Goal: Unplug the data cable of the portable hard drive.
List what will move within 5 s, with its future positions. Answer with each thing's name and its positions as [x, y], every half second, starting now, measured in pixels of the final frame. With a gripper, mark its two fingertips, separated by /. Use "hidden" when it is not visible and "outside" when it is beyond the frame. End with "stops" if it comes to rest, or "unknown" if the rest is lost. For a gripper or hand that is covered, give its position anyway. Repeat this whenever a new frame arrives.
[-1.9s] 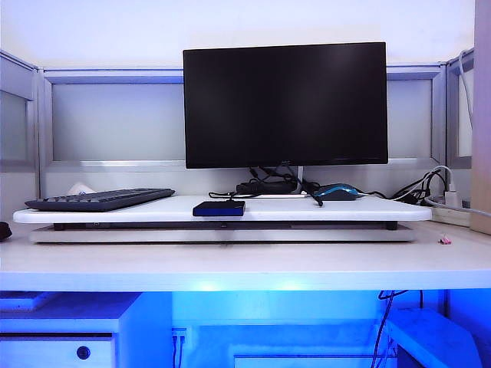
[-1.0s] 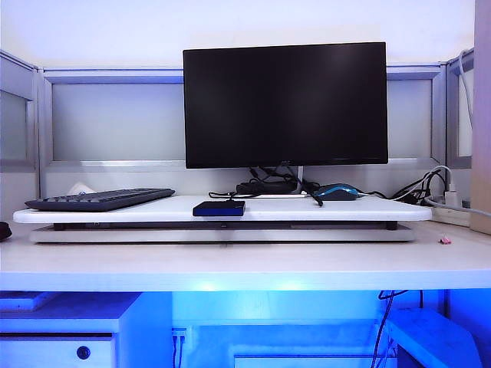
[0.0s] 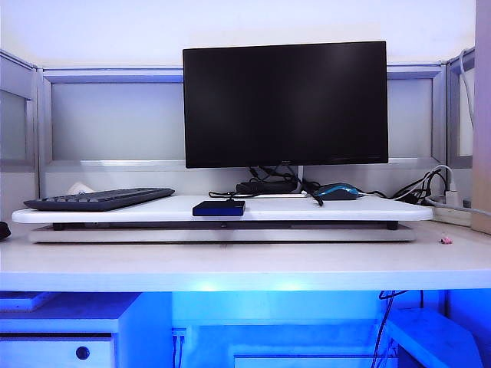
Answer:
black portable hard drive: [219, 208] [219, 208] [219, 208] [219, 208] [219, 208] [219, 208] [219, 208] [220, 207] [221, 203] [241, 171] [261, 114]
black USB data cable: [281, 181] [281, 181] [281, 181] [281, 181] [281, 181] [281, 181] [281, 181] [281, 181] [283, 180] [314, 169] [334, 147]
robot's left gripper: outside outside [28, 55]/outside [89, 170]/[102, 104] [135, 199]/[143, 140] [164, 222]/[174, 170] [199, 230]/[208, 180] [204, 226]/[211, 188] [206, 206]/[207, 201] [223, 189]/[223, 183] [238, 118]/[237, 112]
robot's right gripper: outside outside outside outside/[481, 16] outside/[474, 28] [397, 32]/[449, 57] [395, 43]/[446, 67] [395, 44]/[447, 66] [395, 44]/[448, 66] [355, 31]/[395, 62] [298, 58]/[331, 89]

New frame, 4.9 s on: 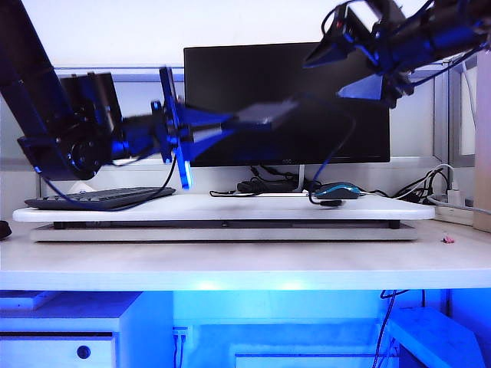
black portable hard drive: [259, 116] [266, 110] [270, 105] [268, 107] [261, 121] [252, 112] [256, 86] [264, 83] [271, 114] [263, 149] [189, 185]
black USB data cable: [332, 148] [338, 145] [341, 142] [337, 144] [331, 152] [318, 144] [315, 126] [322, 124] [343, 140] [370, 150] [379, 174]
robot's left gripper: [237, 133]/[237, 127] [243, 117]/[242, 111] [246, 115]/[245, 109] [247, 114]/[246, 108] [248, 128]/[247, 121] [226, 134]/[226, 128] [238, 85]/[237, 79] [244, 89]/[243, 83] [246, 135]/[246, 129] [236, 151]/[235, 145] [171, 187]/[173, 182]
robot's right gripper: [305, 54]/[339, 86] [292, 59]/[323, 90] [291, 76]/[302, 87] [300, 83]/[303, 86] [321, 93]/[323, 94] [282, 48]/[303, 79] [277, 54]/[297, 80] [288, 60]/[290, 63] [322, 84]/[324, 87] [340, 95]/[343, 98] [337, 143]/[343, 148]

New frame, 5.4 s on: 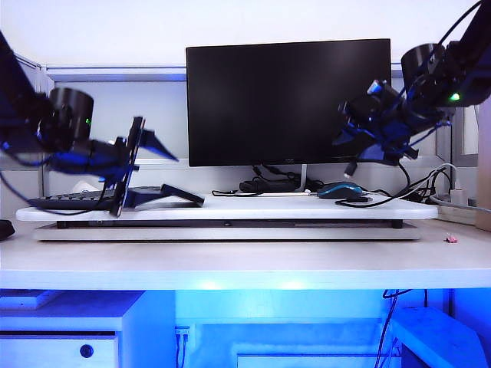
black USB data cable: [379, 188] [376, 194] [374, 198] stops
robot's left gripper: [170, 189]/[178, 157] [184, 144]/[187, 111] [186, 96]/[189, 63] [153, 22]/[171, 1] outside outside outside stops
robot's right gripper: [331, 140]/[355, 156] [329, 153]/[358, 176] [320, 104]/[348, 133] outside/[370, 23] outside outside outside stops

